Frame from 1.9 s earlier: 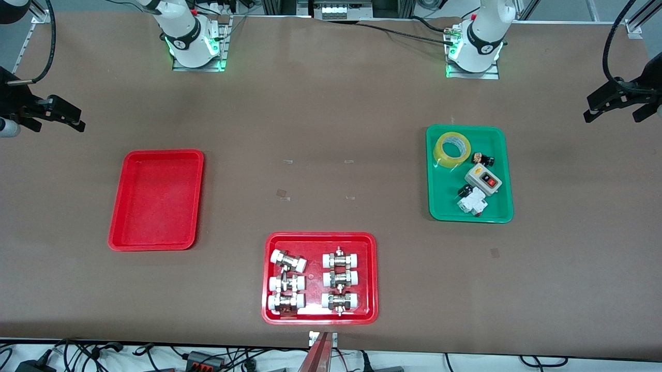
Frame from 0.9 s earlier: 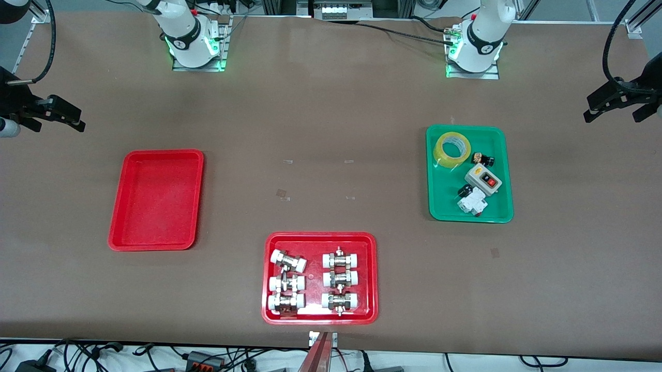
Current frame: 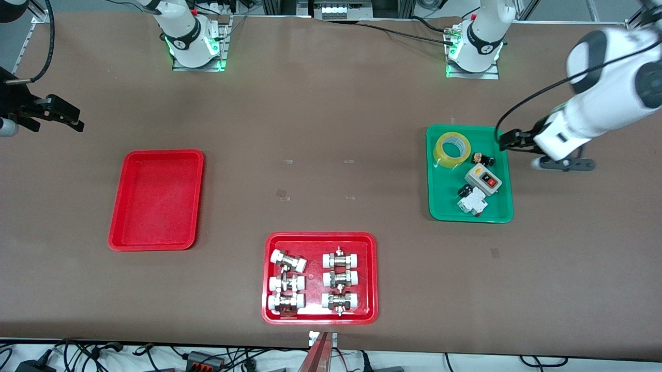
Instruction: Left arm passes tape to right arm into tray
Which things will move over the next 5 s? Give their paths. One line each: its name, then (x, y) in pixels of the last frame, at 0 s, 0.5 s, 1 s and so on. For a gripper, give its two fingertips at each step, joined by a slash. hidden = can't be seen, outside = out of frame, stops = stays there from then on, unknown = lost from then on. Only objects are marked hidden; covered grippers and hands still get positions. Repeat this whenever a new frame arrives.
yellow tape roll: (452, 150) (452, 150) (452, 150) (452, 150) (452, 150) (441, 146) (396, 127) (351, 107) (318, 94) (294, 87) (295, 90)
robot's left gripper: (501, 148)/(533, 150) (468, 154)/(495, 156) (459, 149)/(484, 151) (458, 147)/(474, 147) (462, 147)/(467, 147) (466, 149)/(472, 149) (439, 138)/(445, 138) (375, 106)/(382, 106) (316, 74)/(324, 74) (309, 81)/(316, 81) (311, 88)/(318, 87)
robot's right gripper: (39, 128)/(80, 128) (39, 128)/(80, 128) (39, 128)/(80, 128) (39, 128)/(80, 128) (39, 128)/(80, 128) (38, 128)/(79, 128) (43, 131)/(83, 131) (77, 146)/(114, 144) (134, 159)/(165, 153) (185, 154)/(209, 141) (239, 131)/(257, 111)

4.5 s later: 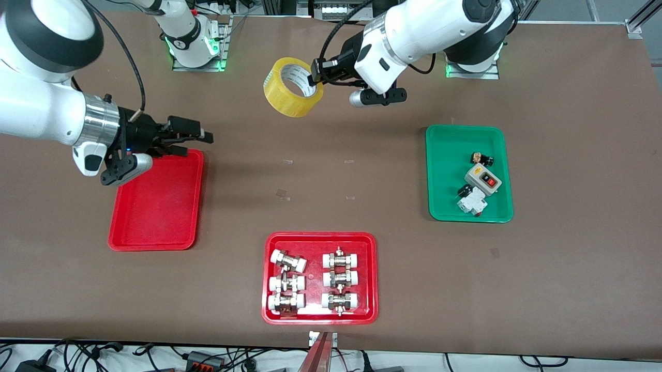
yellow tape roll: (293, 87) (295, 91) (298, 94) (299, 96) (299, 96) (303, 96) (301, 100) (280, 123) (218, 176) (197, 183) (179, 187)
robot's left gripper: (310, 82)/(317, 81) (311, 88)/(318, 87) (313, 90)/(320, 89) (314, 90)/(321, 89) (315, 90)/(322, 89) (317, 90)/(324, 89) (316, 93)/(340, 90) (367, 115)/(399, 108) (429, 147)/(461, 135) (490, 152)/(525, 142) (576, 136)/(616, 131)
robot's right gripper: (188, 153)/(212, 140) (241, 131)/(259, 110) (264, 122)/(283, 99) (274, 119)/(294, 96) (280, 118)/(296, 99) (286, 114)/(297, 101) (285, 118)/(296, 105) (265, 139)/(276, 130) (203, 188)/(212, 185) (155, 198)/(159, 196) (140, 197)/(142, 194)

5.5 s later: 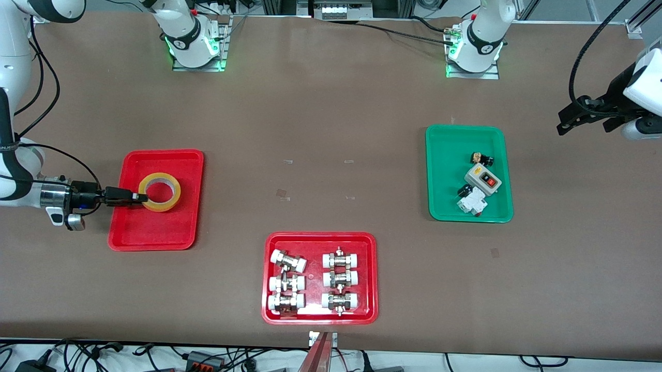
yellow tape roll: (159, 192) (153, 195) (146, 197) (143, 199) (148, 198) (151, 198) stops
robot's left gripper: (561, 131)/(604, 128) (571, 130)/(615, 127) (579, 126)/(624, 122) (579, 123)/(624, 120) (579, 123)/(624, 120) (579, 123)/(624, 119) (579, 120)/(625, 118) (570, 115)/(613, 114) stops
robot's right gripper: (146, 202)/(147, 198) (143, 205)/(144, 202) (134, 206)/(137, 200) (130, 213)/(138, 205) (137, 214)/(145, 206) (144, 217)/(154, 207) (131, 229)/(147, 214) (123, 233)/(144, 212) (115, 224)/(140, 215) (100, 196)/(132, 194) (40, 182)/(79, 183)

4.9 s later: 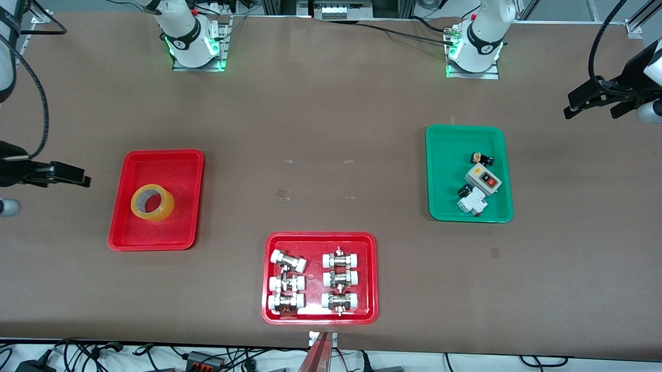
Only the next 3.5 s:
robot's right gripper: (49, 182)/(88, 182) (10, 180)/(53, 183) (21, 161)/(63, 164) (41, 142)/(81, 144) (41, 138)/(81, 140) (39, 136)/(79, 138) (44, 133)/(83, 134) (42, 126)/(82, 128)

